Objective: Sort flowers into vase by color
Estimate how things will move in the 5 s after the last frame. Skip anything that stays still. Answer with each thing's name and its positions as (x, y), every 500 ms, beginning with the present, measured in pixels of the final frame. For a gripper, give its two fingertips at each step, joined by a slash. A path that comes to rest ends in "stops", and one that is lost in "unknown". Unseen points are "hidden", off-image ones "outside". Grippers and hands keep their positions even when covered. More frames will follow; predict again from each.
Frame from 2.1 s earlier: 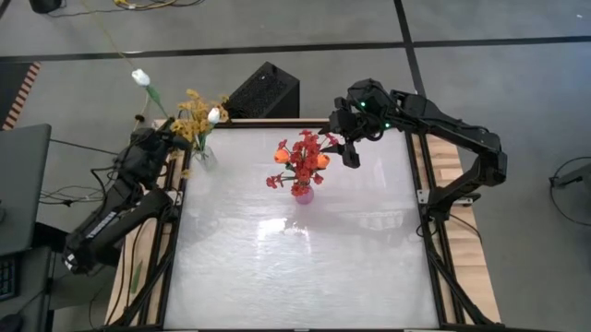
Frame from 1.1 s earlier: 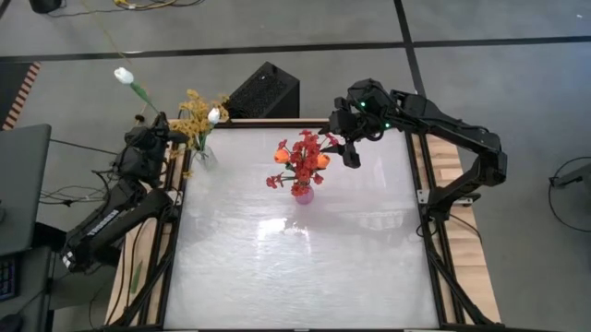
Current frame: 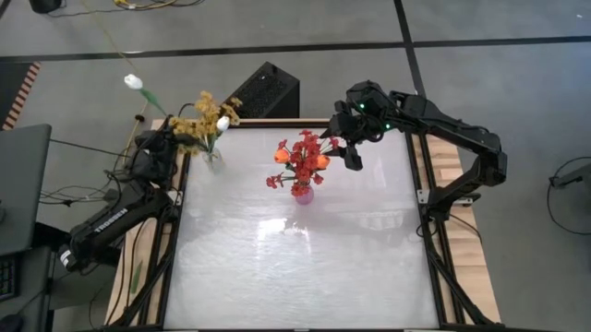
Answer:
white tulip with green leaves: (158, 106) (159, 108) (159, 108) (156, 105) (163, 109) (165, 109) (168, 109) (172, 108) (177, 106) stops
clear glass vase: (214, 160) (214, 160) (214, 160) (214, 160) (224, 165) stops
yellow flower bunch: (205, 125) (205, 126) (205, 126) (206, 126) (215, 132) (217, 132) (218, 132) (219, 132) stops
short white tulip: (220, 132) (220, 131) (220, 131) (220, 131) (235, 134) stops
robot's left gripper: (172, 115)/(172, 115) (175, 119)/(175, 119) (177, 118)/(177, 118) (174, 116)/(174, 116) (177, 123)/(177, 123) (188, 126)/(188, 126) (188, 124)/(188, 124) (188, 121)/(188, 121) (191, 117)/(191, 117) stops

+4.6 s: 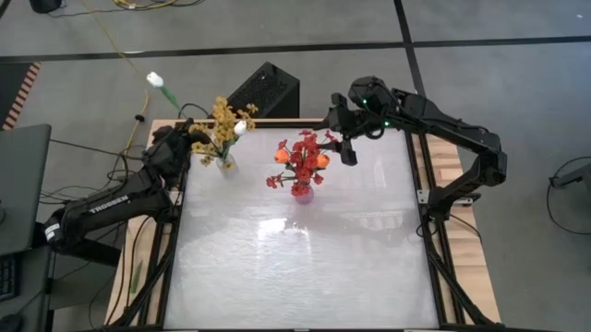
white tulip with green leaves: (175, 104) (180, 104) (185, 103) (190, 95) (186, 82) (188, 85) (236, 161) (247, 149) (251, 160) (239, 152) (223, 141)
robot's left gripper: (193, 118)/(193, 118) (193, 118)/(193, 118) (199, 119)/(199, 119) (209, 113)/(209, 113) (191, 96)/(191, 96) (207, 98)/(207, 98) (241, 171)/(241, 171) (243, 154)/(243, 154) (247, 168)/(247, 168) (236, 152)/(236, 152) (224, 141)/(224, 141)
robot's right gripper: (316, 148)/(314, 130) (313, 153)/(310, 136) (327, 130)/(328, 112) (327, 137)/(329, 120) (327, 142)/(328, 124) (327, 142)/(328, 124) (325, 148)/(325, 130) (321, 154)/(321, 137) stops

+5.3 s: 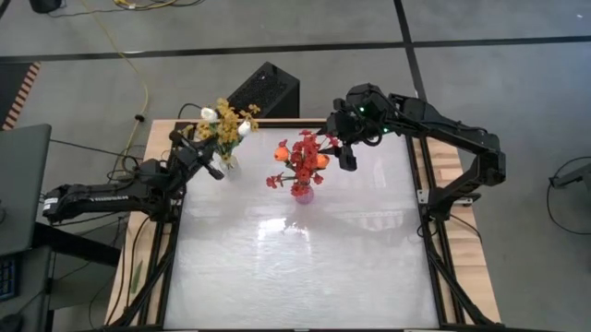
white tulip with green leaves: (214, 135) (219, 134) (225, 131) (223, 133) (220, 134) (219, 136) (222, 138) (226, 140) (227, 144) (219, 142) (203, 134)
clear glass vase: (230, 167) (230, 167) (230, 167) (230, 167) (231, 167) (232, 168) (235, 172) (237, 178) (239, 181) stops
yellow flower bunch: (224, 133) (224, 133) (224, 133) (224, 132) (224, 132) (225, 133) (230, 138) (235, 143) stops
short white tulip: (239, 137) (239, 137) (239, 137) (240, 138) (240, 139) (241, 142) (243, 154) (244, 164) (244, 170) (246, 174) (248, 174)
robot's left gripper: (219, 134)/(219, 134) (223, 134)/(223, 134) (227, 135)/(227, 135) (223, 138)/(223, 138) (224, 141)/(224, 141) (225, 144)/(225, 144) (227, 148)/(227, 148) (229, 148)/(229, 148) (232, 147)/(232, 147) (235, 151)/(235, 151) (223, 140)/(223, 140)

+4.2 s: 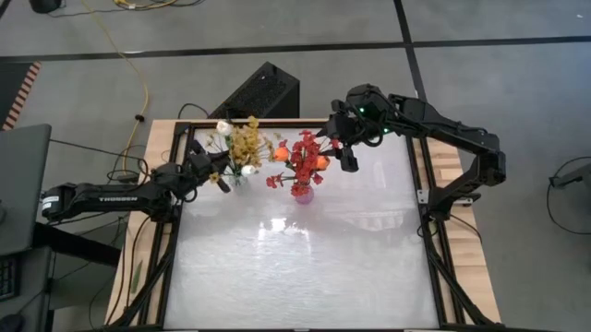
white tulip with green leaves: (228, 147) (212, 139) (197, 131) (195, 129) (206, 130) (196, 128) (190, 145) (226, 187) (193, 156) (160, 100) (204, 87)
robot's left gripper: (235, 151)/(235, 151) (233, 149)/(233, 149) (216, 136)/(216, 136) (221, 139)/(221, 139) (222, 143)/(222, 143) (217, 131)/(217, 131) (215, 169)/(215, 169) (239, 207)/(239, 207) (219, 180)/(219, 180) (218, 107)/(218, 107) (243, 95)/(243, 95)
robot's right gripper: (318, 155)/(316, 138) (318, 154)/(316, 136) (319, 154)/(317, 137) (319, 154)/(317, 137) (319, 154)/(317, 137) (320, 155)/(318, 138) (319, 154)/(317, 137) (318, 154)/(317, 137) (308, 156)/(305, 138) (295, 105)/(296, 85) (283, 115)/(284, 99)

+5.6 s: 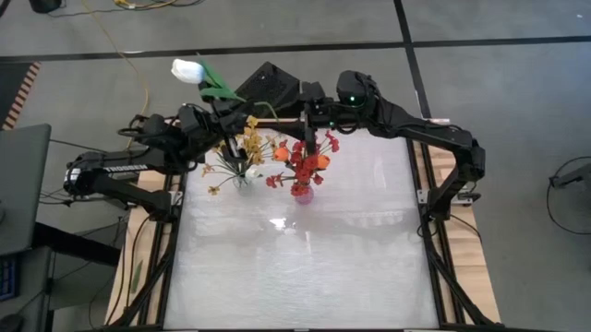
white tulip with green leaves: (220, 88) (226, 82) (230, 79) (234, 80) (237, 81) (243, 81) (250, 83) (249, 82) (249, 79) (223, 98) (189, 131)
robot's left gripper: (252, 99)/(252, 99) (257, 99)/(257, 99) (250, 94)/(250, 94) (246, 91)/(246, 91) (258, 100)/(258, 100) (265, 100)/(265, 100) (270, 102)/(270, 102) (269, 101)/(269, 101) (268, 97)/(268, 97) (249, 98)/(249, 98) (209, 153)/(209, 153)
robot's right gripper: (272, 128)/(272, 114) (274, 126)/(274, 125) (273, 143)/(273, 142) (274, 140)/(274, 132) (286, 134)/(283, 117) (282, 132)/(280, 114) (278, 132)/(277, 118) (279, 126)/(279, 125) (278, 134)/(277, 132) (294, 132)/(295, 113) (316, 126)/(318, 106)

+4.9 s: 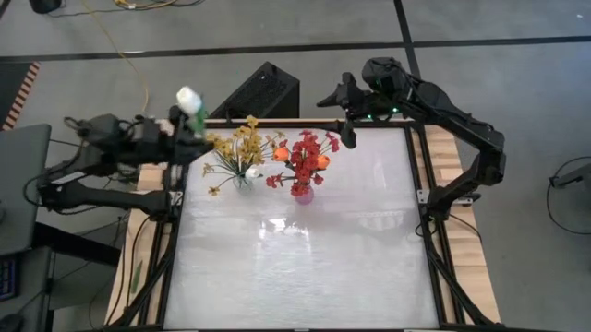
white tulip with green leaves: (196, 118) (222, 155) (236, 155) (238, 154) stops
robot's left gripper: (217, 144)/(217, 144) (232, 174)/(232, 174) (235, 162)/(235, 162) (240, 163)/(240, 163) (239, 162)/(239, 162) (239, 160)/(239, 160) (244, 162)/(244, 162) (242, 159)/(242, 159) (243, 162)/(243, 162) stops

